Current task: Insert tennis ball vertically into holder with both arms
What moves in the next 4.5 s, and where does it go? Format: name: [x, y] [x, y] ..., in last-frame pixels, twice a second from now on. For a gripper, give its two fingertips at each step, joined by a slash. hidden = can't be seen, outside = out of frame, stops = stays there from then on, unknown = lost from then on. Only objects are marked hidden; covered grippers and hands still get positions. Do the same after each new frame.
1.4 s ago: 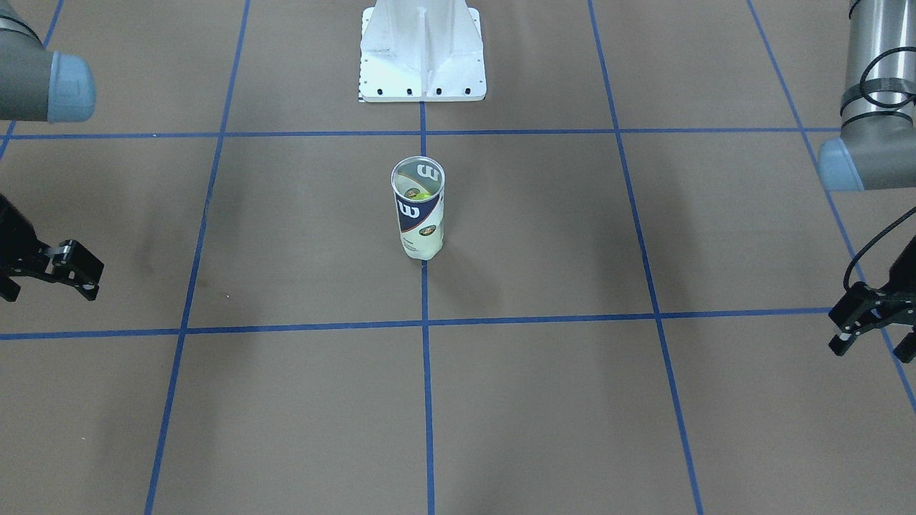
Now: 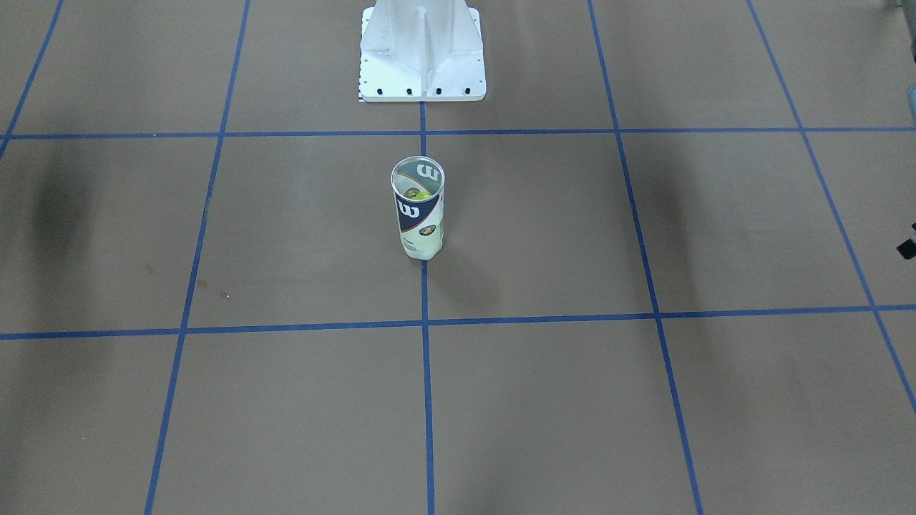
robot's left gripper: outside/[903, 253] outside/[913, 221] outside/[914, 228] outside/[915, 220] outside/[902, 201] outside/[907, 196] outside/[909, 192] outside/[915, 183] stops

